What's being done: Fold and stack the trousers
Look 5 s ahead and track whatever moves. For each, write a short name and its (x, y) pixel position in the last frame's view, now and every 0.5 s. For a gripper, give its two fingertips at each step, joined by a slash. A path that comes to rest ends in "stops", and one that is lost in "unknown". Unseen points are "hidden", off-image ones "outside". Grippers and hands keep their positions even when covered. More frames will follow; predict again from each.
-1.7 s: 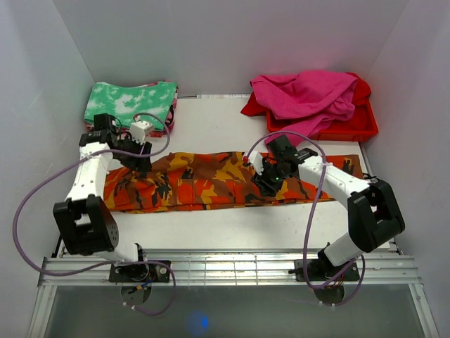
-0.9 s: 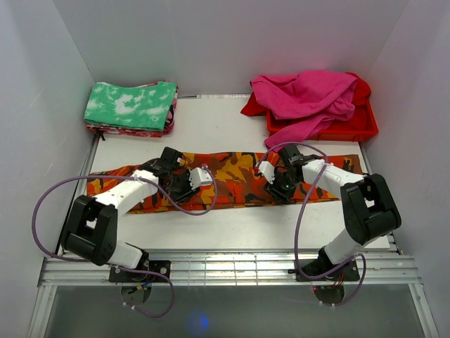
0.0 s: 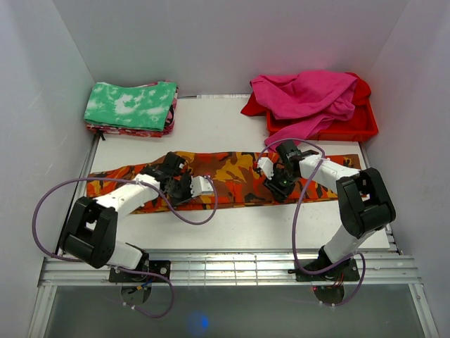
orange camouflage trousers: (222, 181) (222, 182) (221, 182) (223, 182) (226, 184) (229, 187) (229, 187) (229, 187) (228, 186) (228, 185) (221, 182)
robot's left gripper: (188, 202)/(188, 202) (186, 210)/(186, 210) (185, 204)/(187, 214) (131, 181)/(143, 184) (125, 192)/(134, 194) (123, 165)/(136, 170) (122, 182)/(135, 184) (126, 186)/(134, 187) (117, 184)/(126, 185) (114, 178)/(126, 181) (112, 188)/(121, 190)
robot's right gripper: (276, 200)/(279, 195) (277, 200)/(279, 195) (279, 201)/(281, 196) (286, 201)/(293, 187) (291, 199)/(297, 188) (260, 168)/(267, 156) (197, 165)/(205, 157) (183, 164)/(183, 163) (186, 154)/(197, 150) (240, 154)/(253, 142) (327, 155)/(350, 151)

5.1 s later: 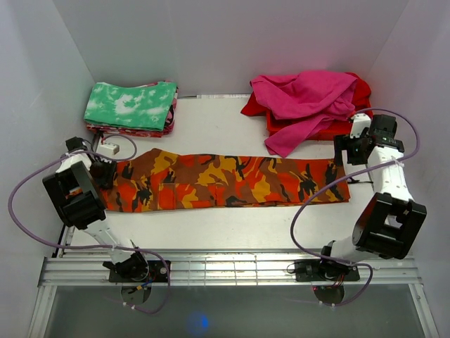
orange camouflage trousers: (219, 181) (217, 180) (217, 180) (222, 182) (231, 186) (214, 186) (205, 186) (201, 187) stops
robot's left gripper: (103, 184)/(112, 187) (99, 182)/(108, 185) (99, 182)/(108, 185) (102, 183)/(112, 186) (111, 172)/(129, 180) (129, 196)/(146, 200) (128, 195)/(146, 196) (128, 195)/(146, 196) (128, 195)/(146, 196) (129, 193)/(146, 195) (180, 167)/(188, 177)
robot's right gripper: (335, 162)/(358, 159) (345, 188)/(364, 189) (333, 189)/(346, 192) (344, 189)/(344, 189) (371, 178)/(372, 178) (288, 169)/(289, 169) (241, 180)/(241, 179) (225, 180)/(225, 180) (216, 190)/(217, 190) (206, 184)/(214, 181) (266, 194)/(271, 193)

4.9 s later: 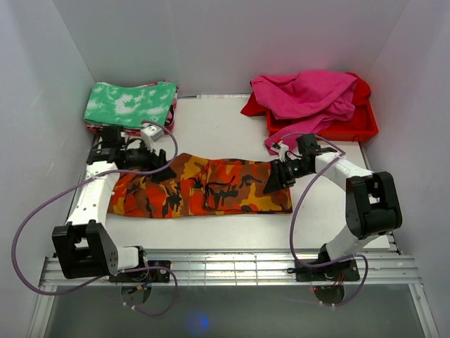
orange camouflage trousers: (198, 187) (196, 187) (198, 183) (198, 183) (207, 182) (245, 182) (241, 181) (229, 180) (223, 180) (219, 180) (216, 178)
robot's left gripper: (166, 165)/(177, 175) (218, 196)/(223, 197) (221, 186)/(231, 190) (205, 171)/(217, 177) (137, 166)/(153, 164) (123, 191)/(135, 186) (147, 189)/(152, 185) (160, 189)/(160, 189) (165, 189)/(165, 189) (171, 190)/(171, 190) (171, 190)/(171, 190)
robot's right gripper: (262, 192)/(267, 191) (276, 196)/(283, 196) (291, 194)/(302, 195) (278, 176)/(287, 178) (292, 182)/(293, 182) (328, 174)/(328, 174) (308, 163)/(308, 164) (263, 153)/(263, 153) (218, 160)/(219, 160) (194, 163)/(194, 163) (180, 161)/(180, 161)

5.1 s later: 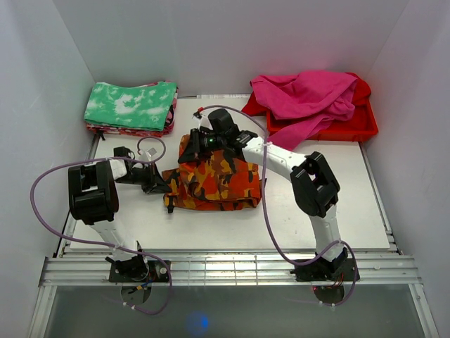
robot's left gripper: (171, 190)/(171, 190) (172, 190)/(172, 190) (173, 190)/(173, 190) (173, 190)/(173, 190) (140, 182)/(154, 175) (166, 170)/(173, 171) (183, 199)/(186, 195) (169, 187)/(177, 181) (170, 168)/(176, 165) (175, 172)/(178, 167) (153, 153)/(161, 149)
robot's right gripper: (178, 161)/(179, 161) (171, 180)/(171, 180) (170, 186)/(170, 186) (167, 178)/(168, 179) (164, 176)/(177, 181) (213, 154)/(221, 149) (227, 197)/(234, 202) (228, 189)/(235, 191) (223, 159)/(231, 157) (231, 157)/(237, 159) (219, 149)/(230, 140)

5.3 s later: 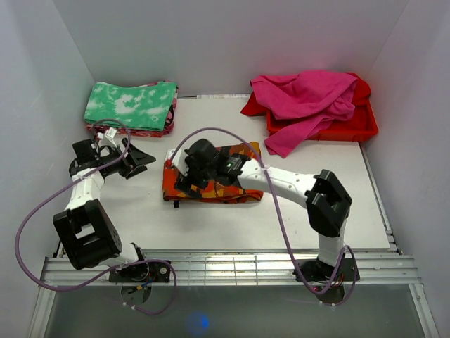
orange camouflage trousers: (212, 174) (212, 174) (212, 173) (213, 172) (213, 172) (213, 174) (212, 175) (211, 175) (209, 175) (205, 170) (198, 136)
robot's left gripper: (147, 167)/(155, 158) (148, 182)/(155, 171) (151, 189)/(159, 175) (168, 191)/(178, 177) (178, 189)/(182, 179) (179, 186)/(180, 183) (178, 190)/(180, 187) (178, 191)/(179, 189) (174, 190)/(176, 188) (167, 181)/(170, 181) (156, 145)/(159, 146)
robot's right gripper: (186, 192)/(192, 170) (194, 198)/(197, 180) (196, 189)/(196, 187) (195, 186)/(195, 184) (192, 186)/(193, 184) (209, 167)/(220, 155) (261, 186)/(273, 194) (250, 181)/(258, 191) (249, 189)/(250, 190) (245, 181)/(247, 181) (237, 150)/(240, 150)

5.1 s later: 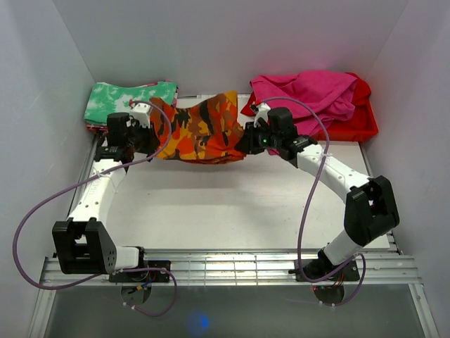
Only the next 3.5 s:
orange camouflage trousers: (198, 131) (154, 83) (128, 90) (130, 94) (129, 96) (126, 96) stops
robot's left gripper: (155, 141)/(158, 141) (114, 86)/(118, 86) (89, 100)/(92, 99) (97, 110)/(100, 109) (80, 107)/(92, 104) (69, 103)/(89, 99) (96, 108)/(117, 110) (150, 171)/(167, 174)
robot's right gripper: (237, 147)/(239, 146) (200, 95)/(202, 94) (168, 113)/(171, 112) (171, 112)/(174, 111) (188, 96)/(206, 92) (198, 79)/(216, 71) (251, 122)/(267, 114) (299, 169)/(319, 165)

